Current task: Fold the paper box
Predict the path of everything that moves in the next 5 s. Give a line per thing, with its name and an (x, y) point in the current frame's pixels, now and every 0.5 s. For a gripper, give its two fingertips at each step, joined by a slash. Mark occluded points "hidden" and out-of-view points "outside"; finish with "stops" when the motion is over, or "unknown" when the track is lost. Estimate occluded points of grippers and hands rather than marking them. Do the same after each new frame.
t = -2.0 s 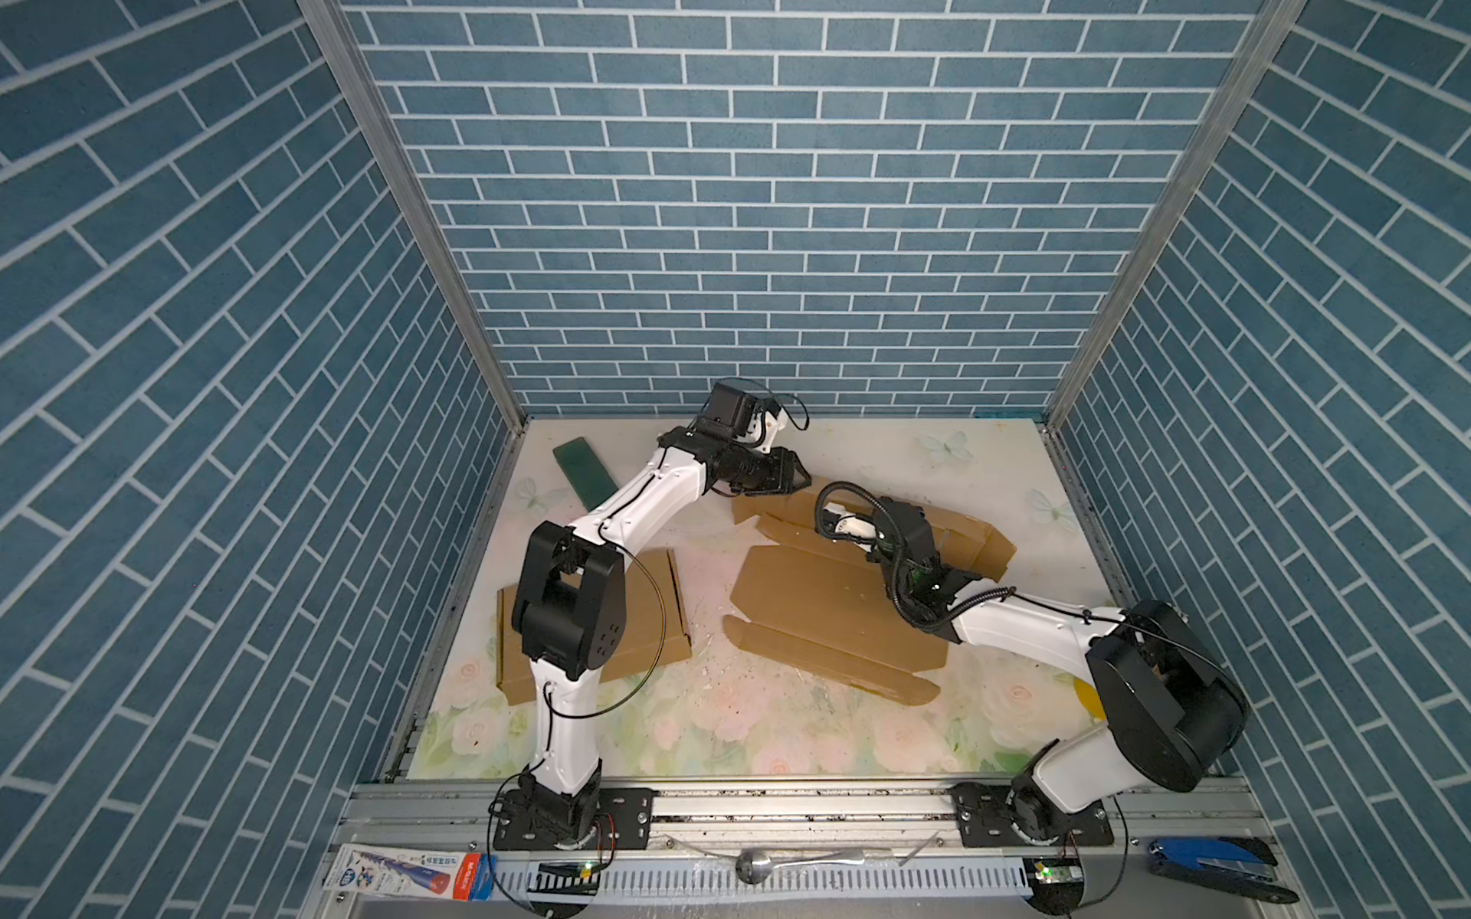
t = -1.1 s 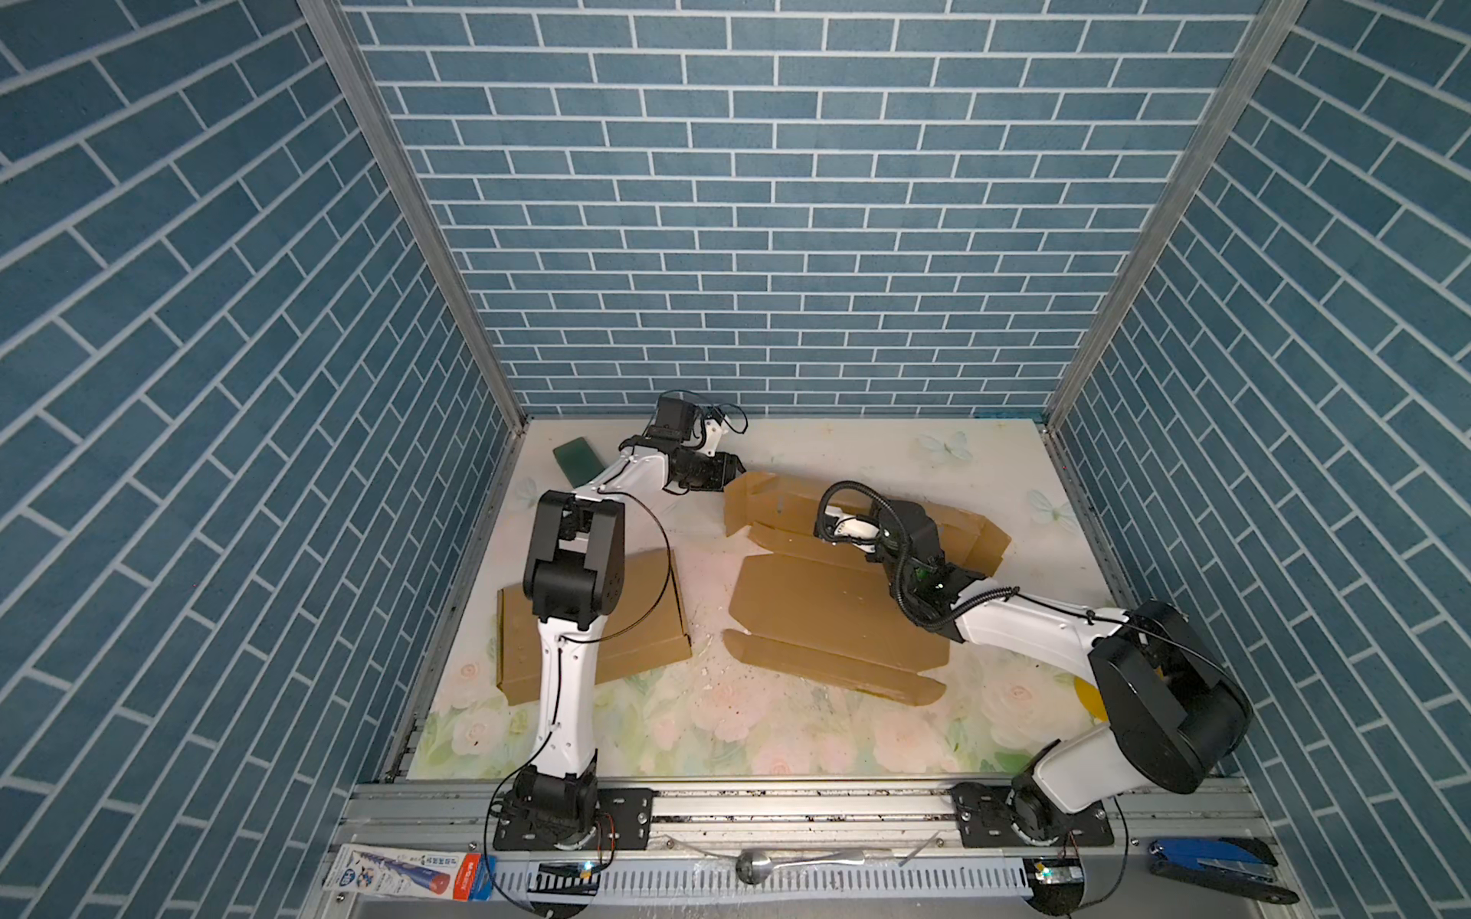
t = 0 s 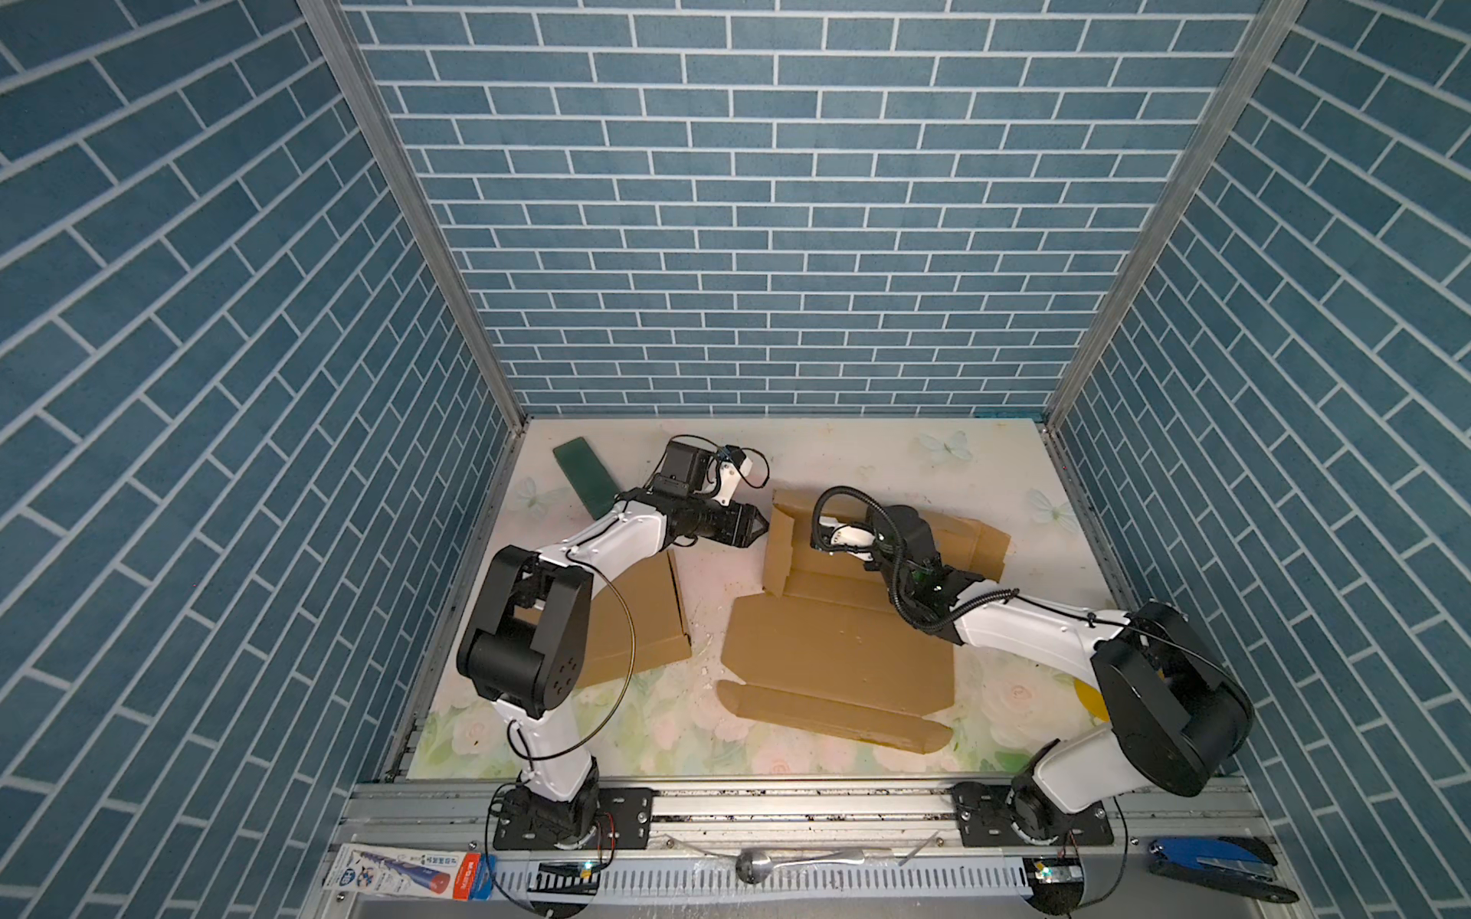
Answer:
robot's left gripper: (740, 519)/(767, 527) (740, 541)/(767, 549) (749, 538)/(776, 549) (756, 528)/(776, 536) (766, 531)/(770, 532) (752, 529)/(754, 530) (742, 543)/(745, 543) stops
robot's right gripper: (873, 509)/(873, 508) (873, 509)/(873, 509) (873, 510)/(873, 510) (873, 510)/(873, 510) (872, 511)/(873, 510) (868, 539)/(880, 512) (920, 482)/(945, 480) (902, 507)/(936, 515) (894, 510)/(913, 518) (976, 497)/(1012, 506) (954, 530)/(974, 523)

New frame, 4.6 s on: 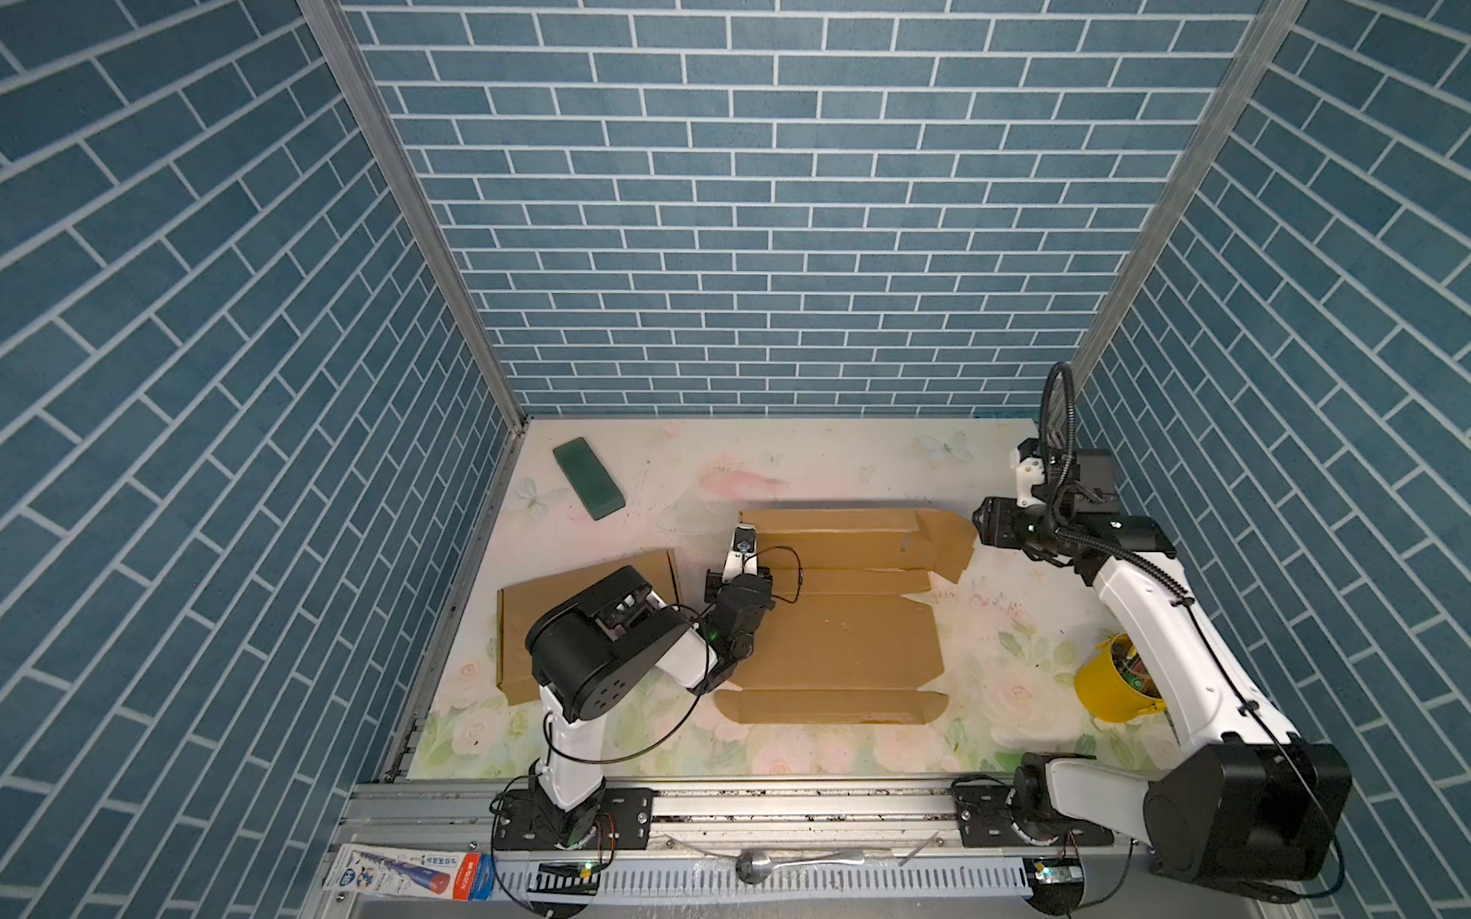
robot's right gripper: (976, 517)/(1012, 520) (951, 530)/(961, 526) (945, 550)/(945, 550) (924, 563)/(924, 563) (919, 545)/(939, 543) (972, 488)/(991, 495) (927, 526)/(943, 522) (909, 574)/(928, 563) (901, 548)/(918, 540) (905, 526)/(909, 525) (921, 530)/(923, 530)

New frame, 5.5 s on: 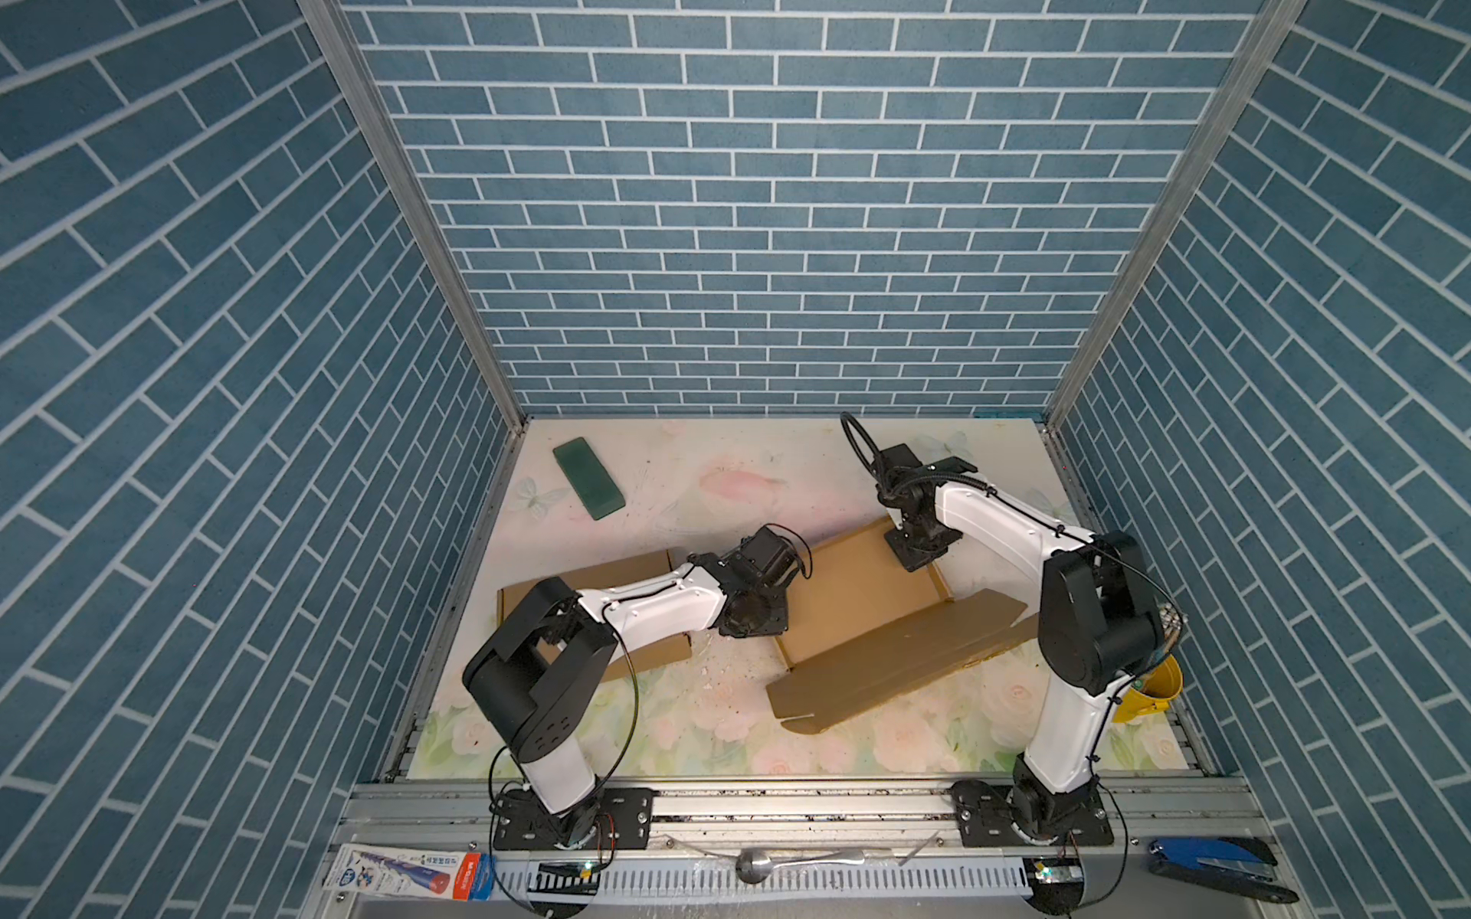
brown cardboard box with flaps: (883, 625) (876, 618) (876, 617) (876, 613) (873, 567) (872, 540) (875, 540) (870, 540) (861, 544) (864, 543) (872, 518)
robot's left gripper: (758, 622)/(777, 621) (747, 581)/(787, 584) (777, 570)/(810, 580) (798, 584)/(816, 589) (788, 593)/(792, 592) (794, 601)/(811, 586) (740, 543)/(779, 526) (774, 482)/(812, 482) (778, 515)/(813, 516) (749, 565)/(785, 557) (724, 516)/(760, 512)
robot's right gripper: (924, 556)/(926, 555) (903, 560)/(912, 550) (880, 544)/(901, 519) (910, 466)/(943, 451) (992, 442)/(1036, 442) (990, 465)/(1035, 471) (987, 538)/(1028, 555) (969, 573)/(1012, 591) (951, 563)/(990, 579) (922, 489)/(959, 502) (1011, 486)/(1051, 498)

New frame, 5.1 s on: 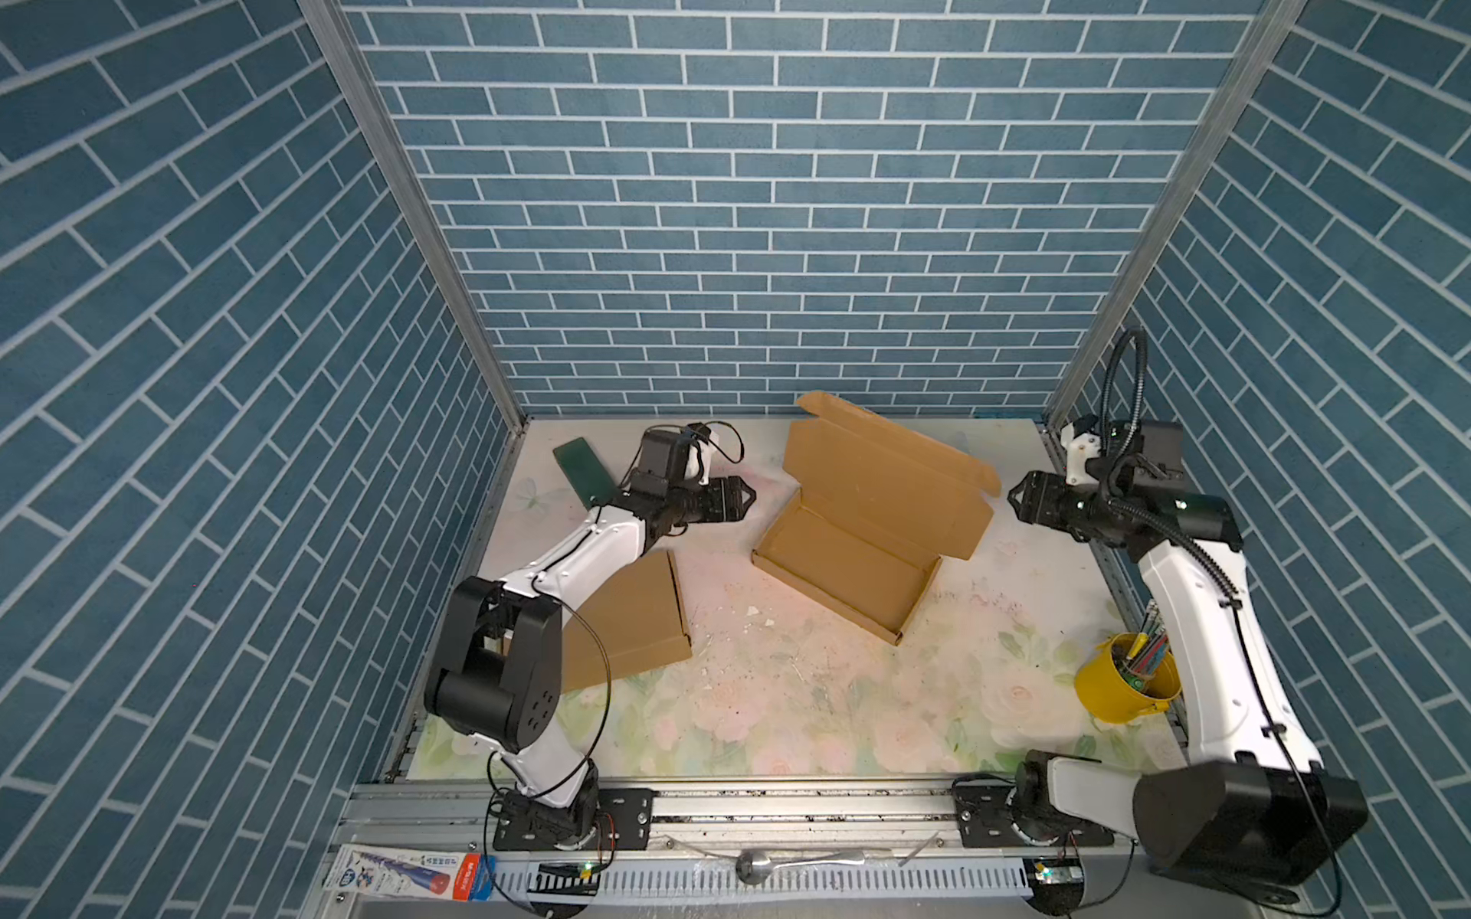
robot's left gripper: (719, 497)/(754, 495) (747, 440)/(778, 455) (770, 432)/(792, 455) (779, 424)/(796, 443) (792, 431)/(800, 442) (793, 449)/(795, 452) (786, 452)/(787, 453) (777, 473)/(778, 473) (779, 480)/(780, 481) (788, 490)/(789, 491) (794, 501)/(795, 501)
robot's right gripper: (1011, 496)/(1052, 506) (981, 523)/(1017, 521) (958, 516)/(983, 510) (960, 514)/(968, 511) (957, 513)/(958, 513) (960, 503)/(961, 503) (954, 474)/(954, 474) (940, 482)/(940, 482) (939, 487)/(940, 487) (945, 494)/(946, 494) (951, 502)/(951, 502)

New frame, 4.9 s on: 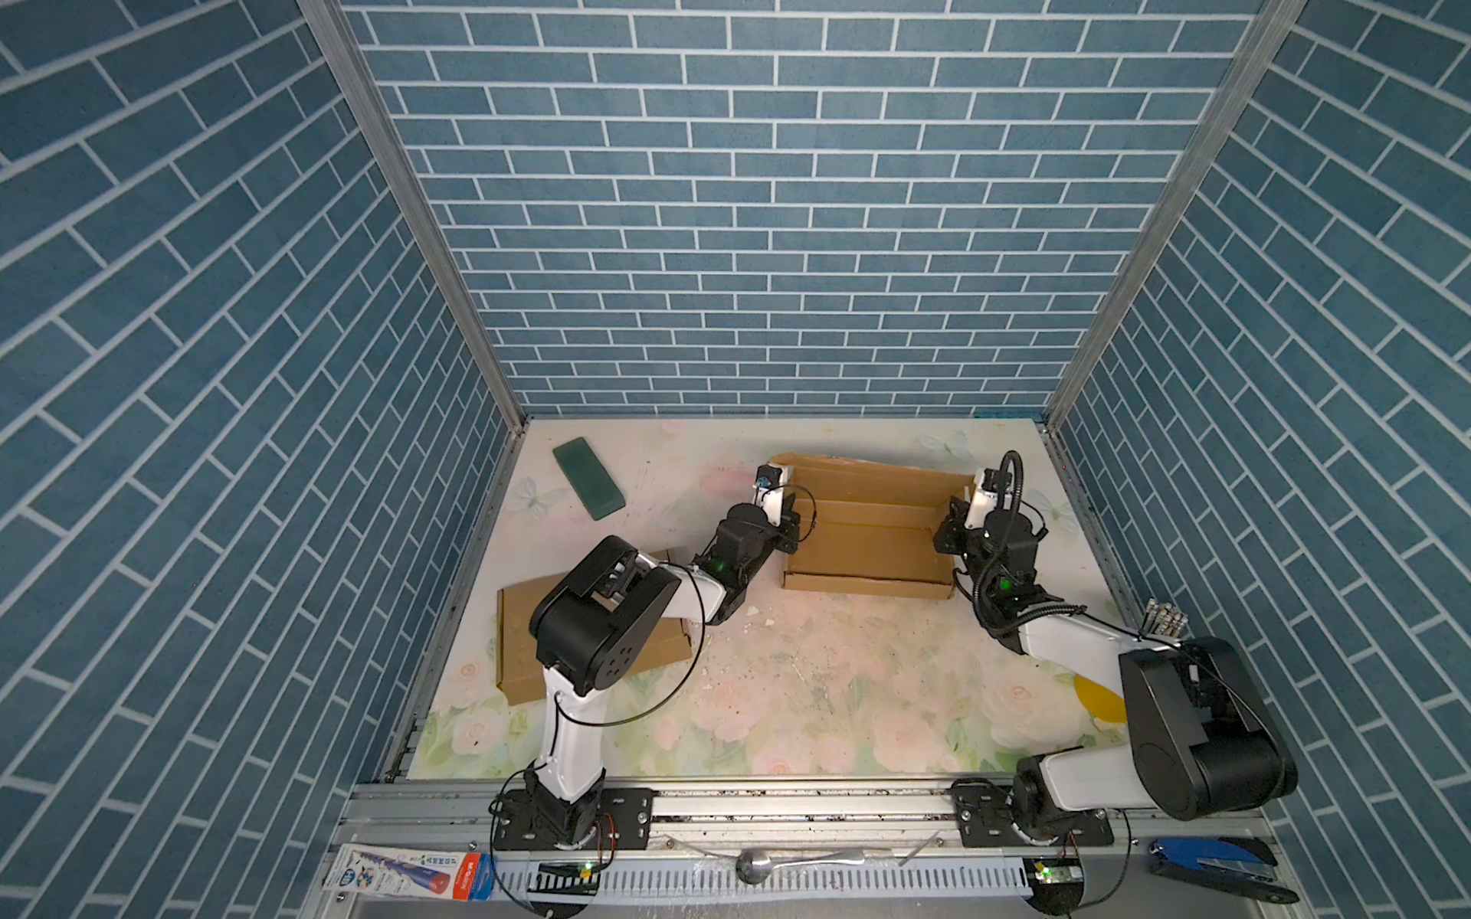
brown cardboard box with flaps: (871, 526) (871, 535) (874, 535) (876, 544) (874, 552) (867, 552) (860, 553) (857, 554) (857, 556) (855, 562) (857, 573)
robot's left gripper: (795, 498)/(796, 498) (794, 510)/(795, 511) (798, 515)/(799, 515) (797, 530)/(798, 530) (792, 535)/(793, 536) (790, 535)/(791, 535) (777, 527)/(778, 527) (775, 526)/(776, 527) (775, 528)/(776, 528) (752, 543)/(767, 551) (687, 515)/(717, 523)
robot's right gripper: (950, 501)/(951, 502) (952, 510)/(953, 510) (952, 515)/(953, 515) (951, 534)/(962, 535) (930, 542)/(965, 531) (929, 536)/(964, 517) (958, 562)/(997, 548) (909, 529)/(939, 507) (859, 526)/(872, 510) (867, 538)/(871, 532) (866, 570)/(871, 560)

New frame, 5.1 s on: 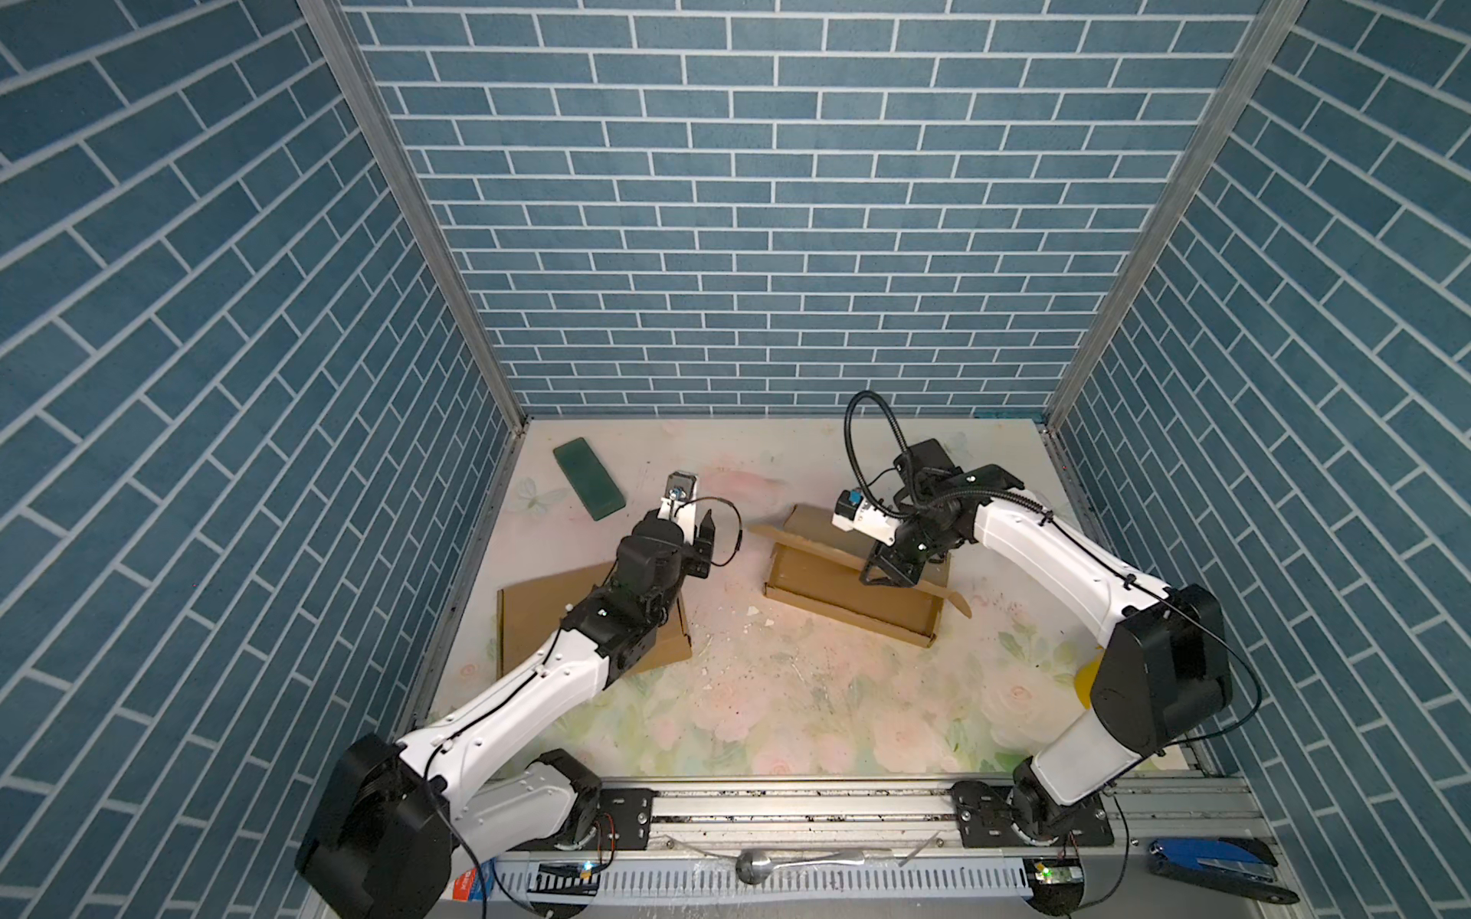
robot's left gripper: (677, 504)/(709, 512) (785, 495)/(802, 503) (790, 563)/(807, 568) (762, 501)/(793, 507) (776, 542)/(797, 544) (777, 536)/(783, 535) (776, 537)/(782, 535) (739, 521)/(766, 519) (781, 516)/(807, 564) (811, 551)/(812, 606) (806, 548)/(803, 589)
robot's right gripper: (862, 581)/(869, 567) (844, 627)/(859, 599) (842, 619)/(862, 595) (953, 571)/(962, 573) (936, 595)/(965, 620) (924, 585)/(950, 618) (904, 576)/(919, 606) (900, 563)/(907, 583) (908, 545)/(912, 567) stops

